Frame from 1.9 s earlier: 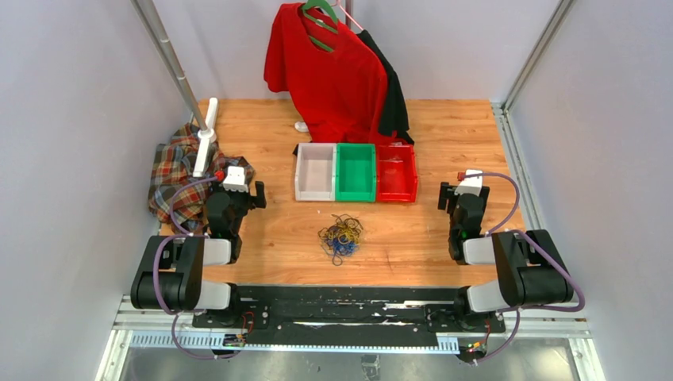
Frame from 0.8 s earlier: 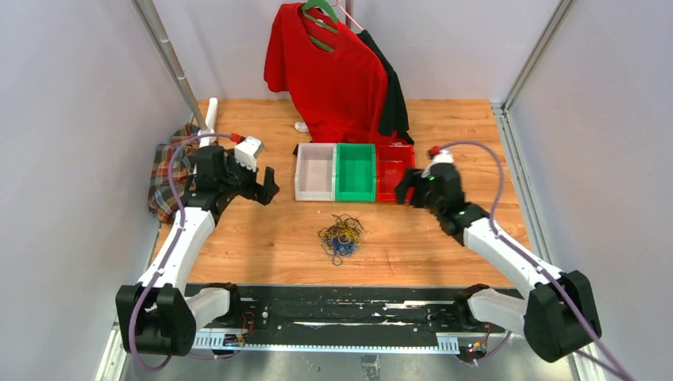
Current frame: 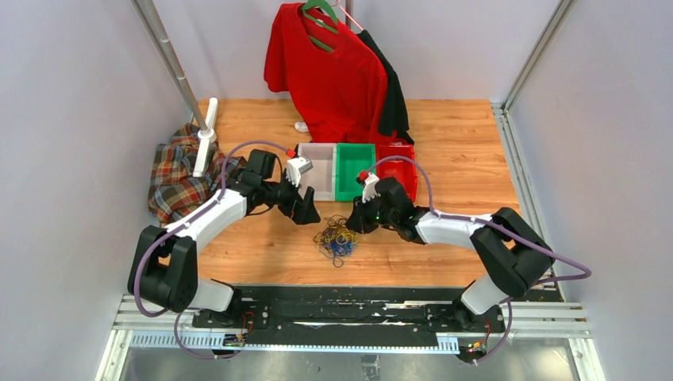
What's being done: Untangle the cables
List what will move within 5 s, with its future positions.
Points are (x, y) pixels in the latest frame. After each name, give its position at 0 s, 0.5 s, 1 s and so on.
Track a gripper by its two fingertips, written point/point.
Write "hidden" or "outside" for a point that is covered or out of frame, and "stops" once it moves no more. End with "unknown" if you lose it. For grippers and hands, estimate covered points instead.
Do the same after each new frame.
thin brown cable: (335, 233) (329, 238) (327, 237) (326, 239) (324, 237) (321, 227) (317, 213) (315, 211) (315, 210) (313, 208) (312, 205)
robot's left gripper: (305, 205)/(320, 219) (309, 212)/(318, 225) (311, 218)/(316, 229) (314, 216)/(316, 221) (308, 210)/(308, 210) (303, 192)/(304, 192) (294, 168)/(294, 168) (290, 163)/(290, 163) (288, 158)/(288, 158) (287, 156)/(287, 156) (280, 147)/(280, 147)
robot's right gripper: (345, 225)/(347, 224) (328, 224)/(328, 224) (325, 224)/(326, 224) (317, 224)/(318, 223) (311, 226)/(323, 213) (309, 224)/(322, 213) (316, 219)/(332, 205) (311, 211)/(328, 196) (306, 215)/(322, 201) stops

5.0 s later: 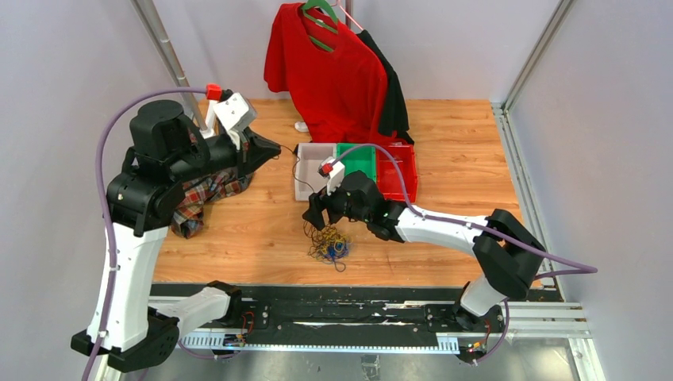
tangled bundle of yellow, blue and dark cables: (329, 244) (329, 244) (325, 244) (314, 247) (308, 248) (303, 240) (301, 235) (297, 236) stops
thin brown cable: (312, 206) (301, 192) (269, 169) (248, 164) (250, 161) (288, 190) (297, 211) (298, 221) (295, 222) (292, 222) (289, 220)
robot's left gripper: (281, 148)/(281, 148) (258, 118)/(258, 118) (186, 64)/(186, 64) (134, 29)/(134, 29) (166, 35)/(166, 35) (217, 126)/(217, 127) (267, 205)/(272, 208) (281, 205)/(292, 216) (289, 206)/(289, 206) stops
robot's right gripper: (303, 216)/(319, 201) (297, 214)/(312, 201) (311, 225)/(327, 211) (310, 226)/(325, 210) (277, 233)/(288, 215) (284, 206)/(284, 205) (284, 197)/(285, 197) (279, 197)/(279, 196) (273, 197)/(273, 197) (280, 199)/(284, 194) (321, 189)/(330, 180)

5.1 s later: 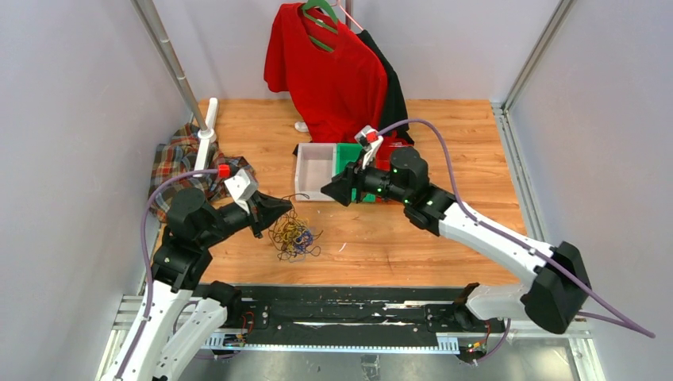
tangled bundle of yellow, blue and dark cables: (294, 237) (298, 242) (299, 246) (301, 247) (303, 247) (303, 251) (295, 257) (299, 256) (307, 247) (308, 243) (307, 236)
thin brown cable: (289, 220) (293, 227) (295, 229) (295, 227) (295, 227) (295, 229) (292, 235) (298, 232) (306, 222) (300, 221) (276, 205)
robot's left gripper: (292, 204)/(292, 204) (298, 209)/(298, 209) (298, 207)/(298, 208) (296, 203)/(296, 203) (297, 203)/(297, 203) (296, 203)/(297, 203) (297, 202)/(297, 203) (295, 195)/(295, 195) (298, 175)/(298, 175) (290, 169)/(290, 169) (265, 139)/(265, 139)
robot's right gripper: (321, 190)/(330, 180) (295, 217)/(300, 203) (276, 223)/(280, 210) (296, 220)/(304, 206) (300, 219)/(308, 201) (286, 229)/(293, 209) (270, 230)/(277, 209) (292, 229)/(302, 211) (288, 218)/(299, 198) (279, 218)/(291, 200) (293, 229)/(304, 212)

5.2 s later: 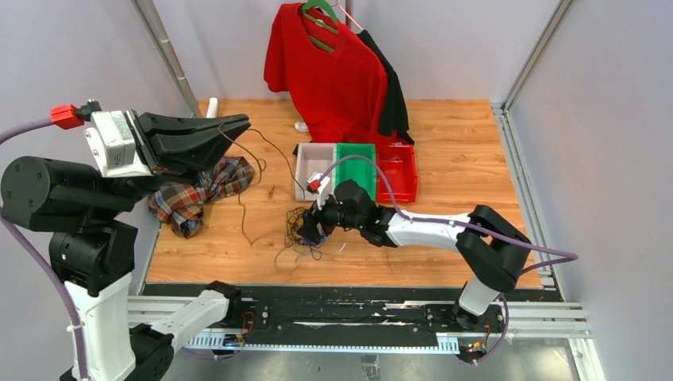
thin brown cable: (263, 192) (278, 190) (273, 192) (279, 186) (305, 169) (338, 157) (379, 150) (380, 147) (340, 135) (318, 163) (310, 154)
robot's left gripper: (250, 115)/(250, 115) (271, 138)/(271, 138) (261, 134)/(261, 134) (262, 137)/(263, 137) (264, 141)/(267, 144) (254, 149)/(281, 179) (252, 164)/(278, 193) (255, 169)/(279, 197) (252, 172)/(278, 197) (248, 174)/(275, 198) (247, 175)/(274, 199)
robot's right gripper: (297, 231)/(308, 214) (318, 194)/(337, 171) (301, 177)/(318, 149) (258, 184)/(272, 156) (260, 146)/(261, 145) (364, 108)/(365, 108) (396, 115)/(397, 115) (397, 113)/(398, 113) (332, 101)/(333, 101) (313, 124)/(314, 123) (306, 115)/(306, 115)

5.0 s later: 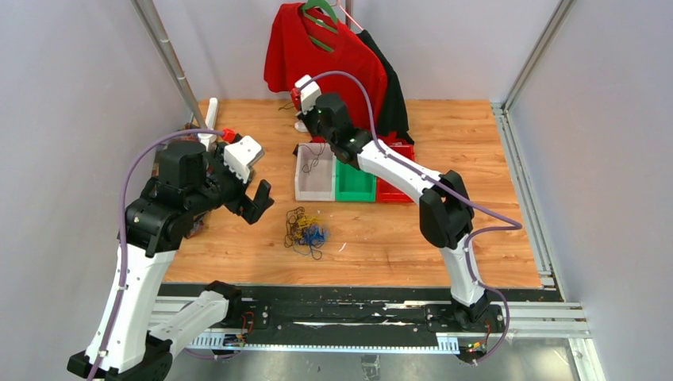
thin brown cable: (310, 154) (310, 168) (313, 174) stops
robot's left gripper: (247, 175)/(274, 199) (247, 175)/(274, 200) (247, 174)/(273, 200) (243, 169)/(270, 194) (230, 163)/(259, 179) (231, 165)/(260, 181) (232, 167)/(261, 185) (235, 171)/(263, 189) stops
robot's right gripper: (306, 115)/(306, 115) (311, 150)/(314, 148) (310, 167)/(327, 156) (302, 154)/(318, 139) (290, 172)/(296, 154) (294, 167)/(294, 167) (318, 144)/(318, 144) (306, 154)/(317, 142) (293, 173)/(301, 158) (308, 167)/(317, 155) (306, 171)/(314, 158)

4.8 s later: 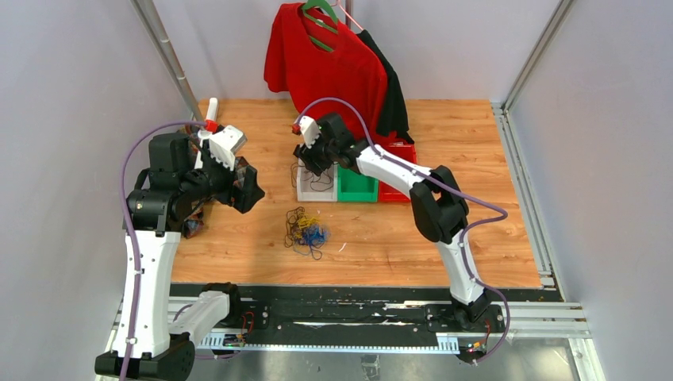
robot's left gripper: (237, 174)/(264, 191) (237, 173)/(264, 192) (236, 174)/(264, 192) (236, 173)/(263, 191) (235, 173)/(263, 192) (235, 173)/(263, 192) (235, 173)/(262, 191) (238, 179)/(264, 196) (227, 184)/(255, 201) (233, 187)/(259, 204) (256, 199)/(277, 216)
robot's right gripper: (307, 168)/(316, 155) (309, 171)/(312, 166) (322, 156)/(322, 156) (335, 141)/(335, 140) (332, 147)/(333, 147) (317, 156)/(317, 155) (313, 162)/(325, 151) (320, 155)/(338, 140) (310, 203)/(327, 189) (308, 214)/(317, 206) (328, 233)/(334, 227)

